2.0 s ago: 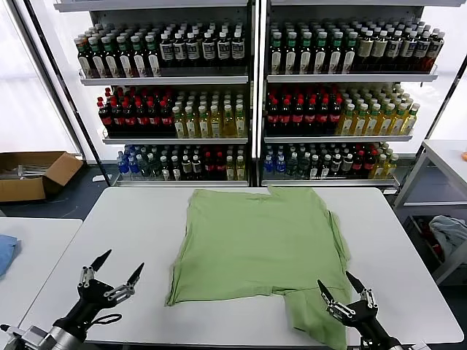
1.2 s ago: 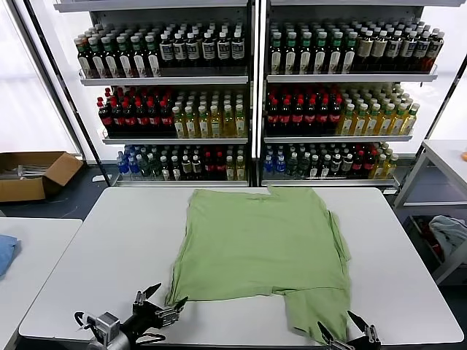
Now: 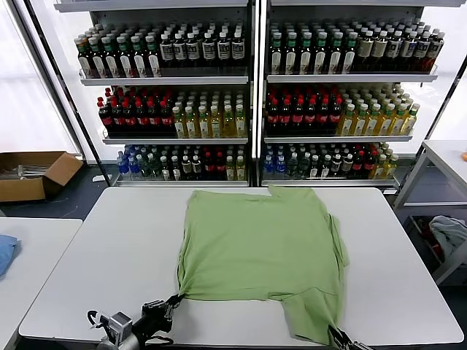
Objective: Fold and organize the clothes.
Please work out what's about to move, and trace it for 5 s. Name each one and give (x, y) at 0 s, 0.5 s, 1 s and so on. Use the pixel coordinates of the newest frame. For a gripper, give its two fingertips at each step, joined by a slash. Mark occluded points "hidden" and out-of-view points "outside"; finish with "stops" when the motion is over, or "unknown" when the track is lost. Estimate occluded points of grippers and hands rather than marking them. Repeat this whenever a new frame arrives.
green polo shirt: (266, 253) (264, 261) (262, 256) (260, 244) (260, 239) (260, 239) (260, 239) (260, 240) (258, 246) (252, 260) (246, 272)
robot's left gripper: (182, 297)/(183, 298) (176, 301)/(177, 302) (175, 292)/(176, 293) (180, 265)/(182, 266) (182, 246)/(186, 249) (163, 247)/(181, 256) (163, 259)/(187, 268) (171, 265)/(181, 269) (172, 272)/(174, 273) (161, 293)/(163, 294) (131, 290)/(142, 293)
robot's right gripper: (331, 326)/(329, 327) (340, 328)/(338, 329) (343, 289)/(341, 289) (337, 245)/(335, 245) (325, 232)/(318, 233) (343, 245)/(320, 248) (340, 269)/(322, 270) (336, 276)/(333, 276) (335, 282)/(333, 283) (333, 302)/(331, 302) (357, 275)/(340, 279)

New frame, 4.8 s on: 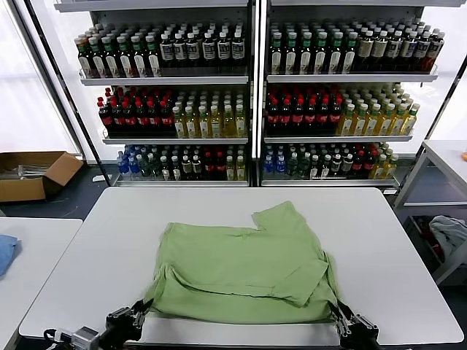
green polo shirt: (247, 271) (245, 272) (245, 272) (245, 272) (245, 272) (245, 272) (245, 272) (246, 272) (247, 279) (247, 290) (247, 290)
robot's left gripper: (148, 299)/(151, 300) (111, 266)/(132, 274) (138, 236)/(160, 248) (156, 219)/(177, 229) (167, 221)/(187, 229) (174, 227)/(184, 230) (178, 230)/(179, 230) (175, 221)/(177, 221) (167, 234)/(169, 234) (165, 269)/(168, 270) (145, 263)/(164, 270)
robot's right gripper: (341, 295)/(331, 297) (362, 240)/(338, 246) (330, 210)/(310, 217) (313, 205)/(295, 211) (300, 209)/(283, 215) (287, 214)/(280, 216) (283, 211)/(282, 211) (291, 207)/(290, 207) (307, 239)/(306, 240) (323, 272)/(317, 274) (371, 254)/(348, 257)

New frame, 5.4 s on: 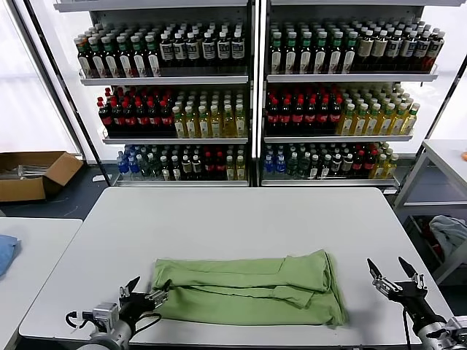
green polo shirt: (247, 290) (247, 291) (232, 289) (192, 283) (152, 273) (162, 277) (173, 282) stops
robot's left gripper: (140, 278)/(169, 280) (152, 293)/(169, 292) (156, 291)/(158, 291) (88, 262)/(90, 262) (82, 230)/(84, 230) (145, 242)/(147, 242) (196, 274)/(201, 274) (204, 284)/(226, 286) (137, 253)/(165, 253) (119, 263)/(146, 261) (133, 270)/(153, 267)
robot's right gripper: (399, 259)/(369, 259) (405, 259)/(375, 259) (401, 257)/(371, 256) (396, 251)/(367, 252) (398, 250)/(368, 251) (394, 250)/(363, 250) (390, 249)/(360, 250) (391, 250)/(361, 251) (389, 252)/(359, 253) (392, 252)/(362, 253) (394, 255)/(364, 256)

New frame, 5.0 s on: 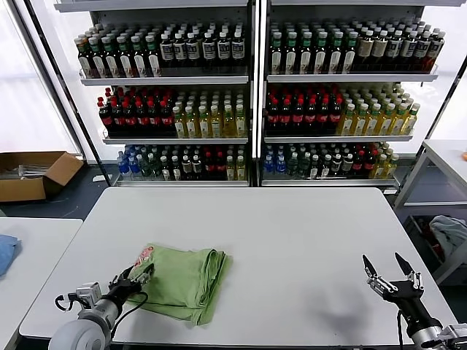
green polo shirt: (177, 283) (177, 283) (126, 274) (64, 259) (82, 255) (132, 260) (176, 265) (202, 268) (200, 268) (205, 270) (235, 272)
robot's left gripper: (133, 270)/(153, 267) (146, 274)/(150, 274) (109, 265)/(111, 264) (10, 241)/(12, 240) (65, 229)/(67, 228) (185, 251)/(187, 250) (226, 251)/(231, 249) (195, 241)/(213, 235) (166, 235)/(188, 227) (158, 232)/(181, 224) (164, 234)/(186, 224)
robot's right gripper: (394, 255)/(364, 256) (396, 254)/(365, 255) (396, 251)/(366, 252) (394, 250)/(363, 251) (402, 250)/(370, 250) (415, 252)/(382, 251) (403, 256)/(371, 256) (325, 264)/(299, 267) (251, 271)/(227, 279) (241, 276)/(232, 282) (276, 277)/(275, 278)

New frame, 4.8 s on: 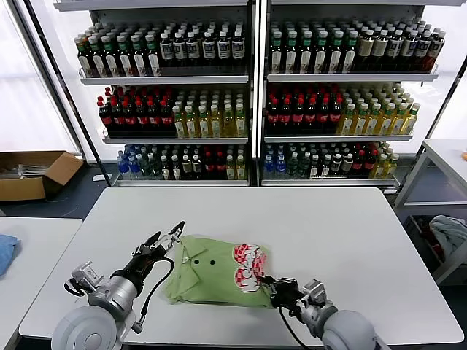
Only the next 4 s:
green polo shirt: (219, 271) (259, 273) stops
robot's left gripper: (161, 233)/(184, 223) (165, 235)/(186, 225) (165, 236)/(187, 227) (165, 240)/(187, 231) (166, 239)/(188, 230) (164, 241)/(186, 233) (149, 230)/(174, 225) (129, 221)/(157, 221) (105, 214)/(135, 216)
robot's right gripper: (258, 277)/(256, 278) (303, 271)/(299, 274) (310, 253)/(292, 263) (293, 259)/(270, 268) (276, 246)/(252, 254) (266, 252)/(242, 263) (304, 220)/(277, 228) (374, 231)/(343, 233) (420, 245)/(385, 244)

